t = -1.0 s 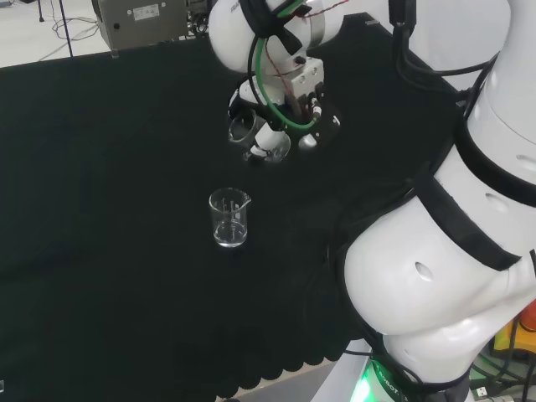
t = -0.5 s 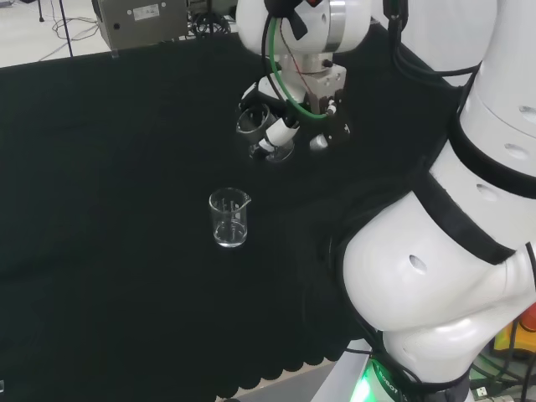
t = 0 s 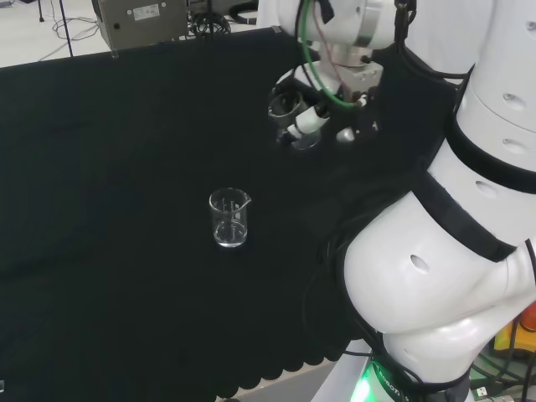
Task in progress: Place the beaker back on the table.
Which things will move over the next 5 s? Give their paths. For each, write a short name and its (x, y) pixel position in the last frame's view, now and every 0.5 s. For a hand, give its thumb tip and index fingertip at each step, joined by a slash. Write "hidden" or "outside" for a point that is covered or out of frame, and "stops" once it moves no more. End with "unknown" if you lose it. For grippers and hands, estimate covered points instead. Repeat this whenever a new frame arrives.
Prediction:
clear glass beaker: (296, 121) (290, 129) (268, 138) (266, 138) (264, 142) (261, 146) (261, 149) (263, 150) (266, 150) stops
white and black robot hand: (282, 141)/(276, 101) (277, 148)/(271, 110) (258, 155)/(251, 118) (254, 154)/(249, 117) (252, 156)/(248, 121) (250, 159)/(247, 125) (251, 162)/(247, 128) (253, 164)/(249, 129) (256, 163)/(250, 128) (259, 156)/(250, 120) (262, 135)/(255, 94)

